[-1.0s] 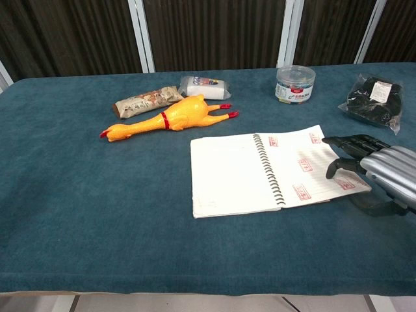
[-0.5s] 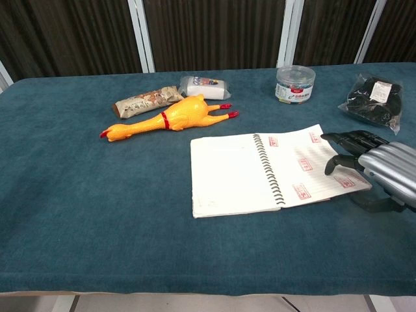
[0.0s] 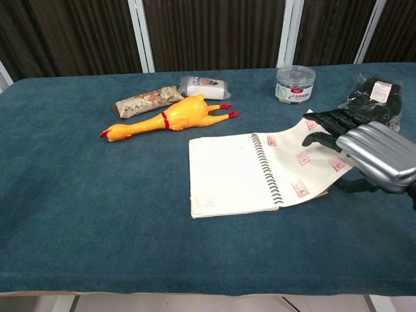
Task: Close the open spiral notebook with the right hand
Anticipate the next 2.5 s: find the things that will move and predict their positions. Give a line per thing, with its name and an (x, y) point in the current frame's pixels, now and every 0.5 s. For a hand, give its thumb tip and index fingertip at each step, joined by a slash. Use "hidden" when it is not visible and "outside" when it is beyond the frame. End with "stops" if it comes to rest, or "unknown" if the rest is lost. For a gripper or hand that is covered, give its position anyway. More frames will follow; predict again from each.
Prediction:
spiral notebook with tan cover: (264, 167) (252, 161) (235, 163) (228, 170) stops
right robot hand: (333, 181)/(304, 144) (306, 168)/(275, 128) (269, 168)/(237, 116) (246, 179)/(215, 124) (264, 166)/(235, 108) outside

